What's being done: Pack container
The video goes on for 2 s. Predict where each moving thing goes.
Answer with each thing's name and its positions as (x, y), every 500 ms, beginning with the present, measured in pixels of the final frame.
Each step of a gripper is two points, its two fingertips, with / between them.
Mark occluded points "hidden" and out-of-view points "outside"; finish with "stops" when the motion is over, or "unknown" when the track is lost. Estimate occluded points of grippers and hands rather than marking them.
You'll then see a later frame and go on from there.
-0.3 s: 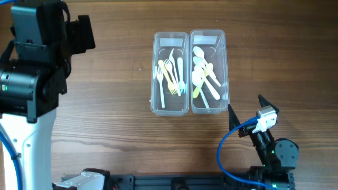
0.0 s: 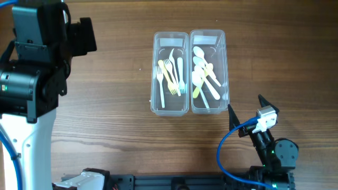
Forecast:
robot's left gripper: (38, 27)/(82, 23) (55, 57)/(93, 56) (83, 100)/(113, 101) (89, 104)/(117, 105) (89, 104)/(117, 105)

